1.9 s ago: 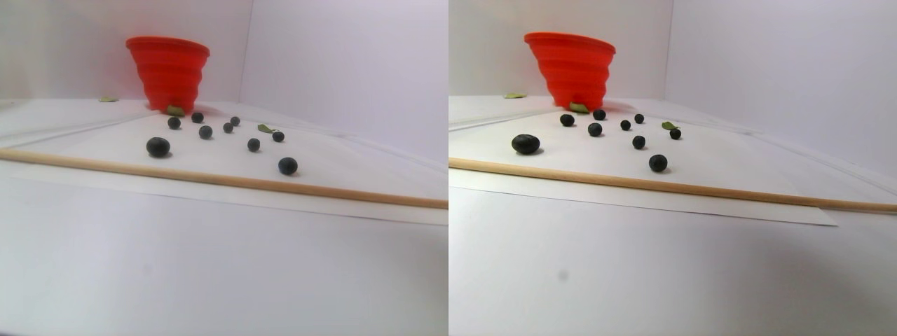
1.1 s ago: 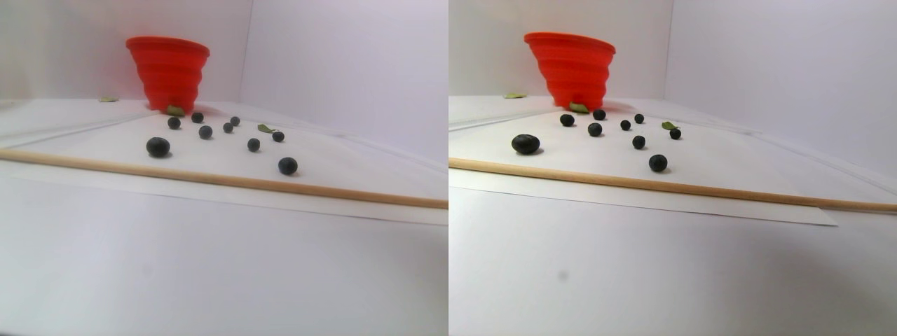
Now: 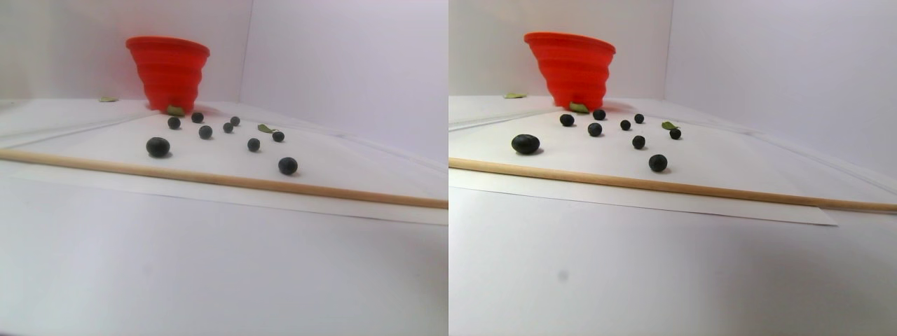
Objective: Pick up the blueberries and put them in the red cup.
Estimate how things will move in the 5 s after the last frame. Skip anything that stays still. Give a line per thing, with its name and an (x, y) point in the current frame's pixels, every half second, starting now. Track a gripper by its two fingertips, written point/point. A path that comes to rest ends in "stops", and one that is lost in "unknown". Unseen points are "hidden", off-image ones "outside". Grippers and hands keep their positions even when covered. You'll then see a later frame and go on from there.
black gripper with pink fingertips: outside outside outside outside outside outside (172, 21)/(203, 22) (163, 46)/(193, 49) (171, 71)/(202, 71) (170, 88)/(200, 88) (167, 102)/(196, 102)

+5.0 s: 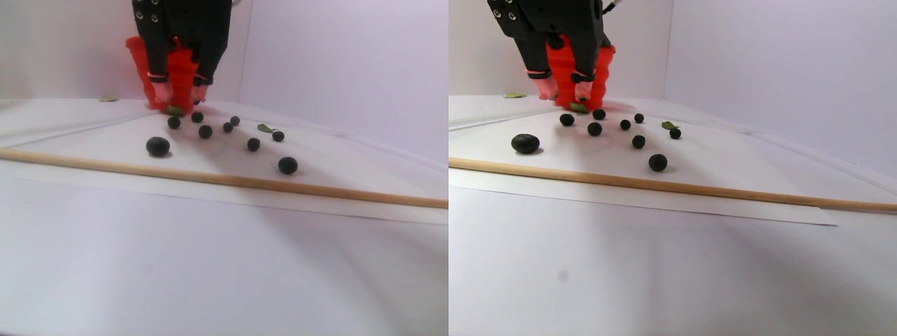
dark blueberry: (174, 123) (174, 123) (174, 123) (174, 123) (174, 123) (174, 123) (172, 123) (171, 108) (171, 82) (165, 61) (165, 43)
black gripper with pink fingertips: (167, 102)/(196, 102) (163, 111)/(192, 111) (160, 120)/(188, 120) (158, 124)/(186, 123) (161, 125)/(185, 124) (163, 126)/(184, 125) (163, 126)/(184, 125) (160, 109)/(184, 109) (160, 83)/(182, 82) (154, 63)/(178, 63) (154, 45)/(178, 44)

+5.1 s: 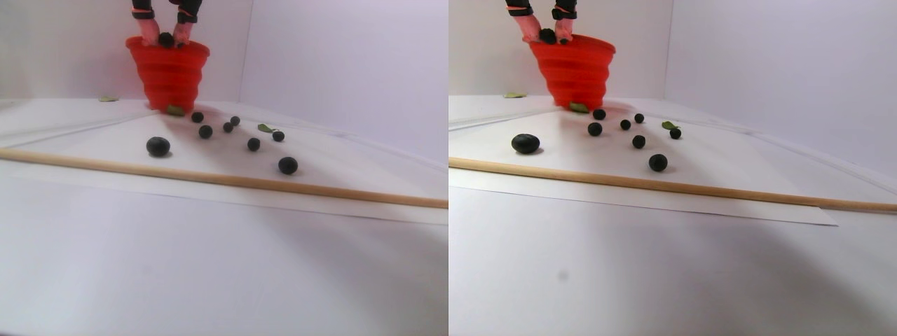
dark blueberry: (165, 39) (170, 20) (167, 11) (170, 20) hidden hidden hidden hidden hidden hidden hidden
black gripper with pink fingertips: (154, 42)/(178, 41) (157, 22)/(181, 22) (156, 15)/(178, 15) (158, 21)/(181, 21) (157, 27)/(182, 27) (160, 32)/(186, 32) (173, 23)/(198, 22) (192, 24)/(218, 22) (210, 33)/(235, 31) (225, 39)/(251, 36) (230, 61)/(255, 58)

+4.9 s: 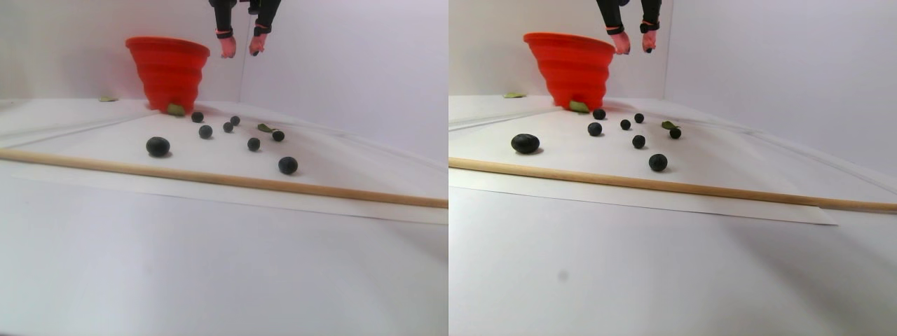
black gripper with pink fingertips: (230, 56)/(255, 53) (231, 80)/(255, 78) (233, 98)/(256, 97) (234, 103)/(255, 102) (232, 111)/(253, 111) (228, 113)/(249, 113) (227, 119)/(248, 119) stops

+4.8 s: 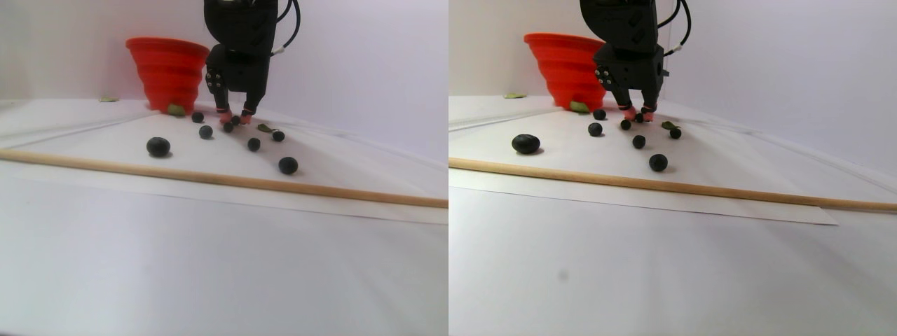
dark blueberry: (234, 120) (238, 117) (241, 109) (243, 96) (240, 82) (234, 68) (226, 54) (217, 42) (212, 34) (200, 33) (185, 29)
black gripper with pink fingertips: (227, 123)/(244, 123) (230, 119)/(247, 119) (233, 110)/(249, 110) (235, 97)/(251, 97) (232, 84)/(248, 84) (225, 70)/(242, 69) (218, 56)/(235, 55) (209, 43)/(226, 43) (203, 36)/(221, 35) (191, 34)/(208, 34) (176, 31)/(195, 31)

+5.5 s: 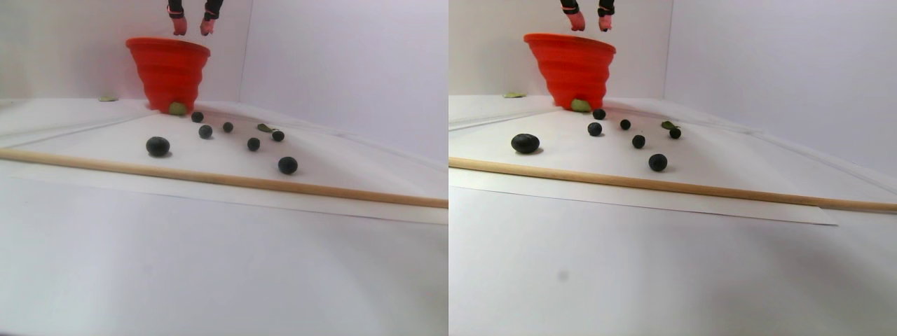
black gripper with pink fingertips: (182, 34)/(205, 34) (206, 29)/(228, 27) (230, 38)/(252, 35) (235, 58)/(258, 54) (234, 78)/(258, 74) (231, 95)/(255, 93) (223, 109)/(248, 109) (220, 118)/(245, 118) (217, 125)/(242, 126) stops

